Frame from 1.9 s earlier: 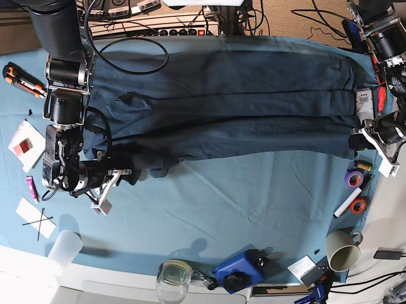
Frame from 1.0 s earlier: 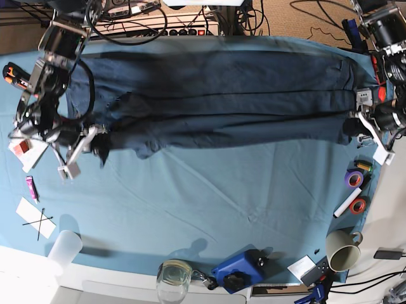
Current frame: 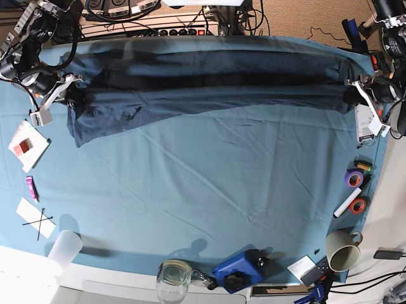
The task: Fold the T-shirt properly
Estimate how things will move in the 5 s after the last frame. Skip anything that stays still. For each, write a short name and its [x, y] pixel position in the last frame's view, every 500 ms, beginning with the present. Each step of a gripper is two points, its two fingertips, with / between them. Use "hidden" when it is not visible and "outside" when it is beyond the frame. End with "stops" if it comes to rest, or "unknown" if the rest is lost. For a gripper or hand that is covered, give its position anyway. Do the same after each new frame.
dark blue T-shirt: [199, 87] [199, 87] [200, 87] [203, 87] [205, 88] [193, 88] [182, 89] [174, 89] [171, 90] stops
robot's left gripper: [348, 104]/[347, 103] [356, 105]/[338, 100] [343, 91]/[325, 89] [333, 89]/[331, 89] [357, 99]/[355, 99] [311, 94]/[308, 92] [245, 98]/[243, 95] [202, 101]/[199, 99] [201, 104]/[184, 90] [255, 110]/[236, 100] [256, 100]/[238, 91]
robot's right gripper: [84, 99]/[83, 99] [86, 97]/[80, 99] [85, 97]/[80, 99] [85, 97]/[80, 99] [85, 100]/[79, 101] [85, 104]/[79, 105] [85, 104]/[79, 105] [84, 104]/[79, 105] [84, 104]/[79, 105] [71, 114]/[66, 114] [75, 104]/[61, 106]

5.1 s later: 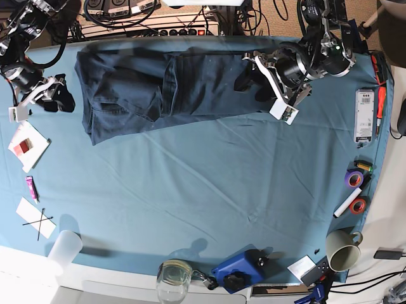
dark blue T-shirt: [171, 90] [171, 90] [171, 90] [147, 103] [145, 109] [158, 109] [167, 108] [171, 106] [174, 106] [177, 106] [178, 106]
robot's left gripper: [256, 101]/[238, 91] [256, 99]/[237, 90] [256, 99]/[237, 90] [256, 99]/[237, 90] [273, 98]/[254, 91] [328, 100]/[309, 97] [330, 94]/[311, 91] [330, 94]/[311, 91] [332, 95]/[312, 92] stops
robot's right gripper: [75, 104]/[61, 105] [100, 98]/[91, 97] [121, 96]/[116, 97] [97, 118]/[96, 118] [77, 138]/[75, 138] [135, 132]/[133, 133] [149, 133]/[148, 134] [172, 120]/[170, 121] [188, 108]/[184, 115] [203, 102]/[199, 110] [243, 79]/[241, 88]

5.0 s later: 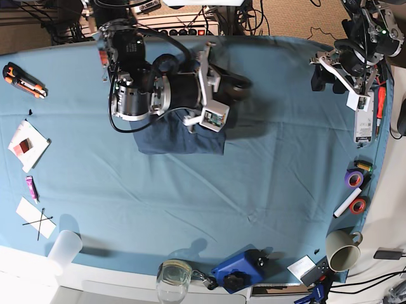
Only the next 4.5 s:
robot's left gripper: [334, 94]/[315, 91] [337, 93]/[318, 90] [332, 95]/[314, 93] [334, 99]/[315, 97] [334, 99]/[315, 97] [327, 94]/[326, 94] [333, 70]/[332, 70] [341, 28]/[340, 28] outside outside
robot's right gripper: [243, 79]/[241, 88] [175, 118]/[168, 123] [155, 86]/[149, 89] [156, 117]/[150, 122] [169, 112]/[165, 114] [153, 124]/[152, 124] [154, 63]/[154, 64] [146, 4]/[146, 4] outside outside

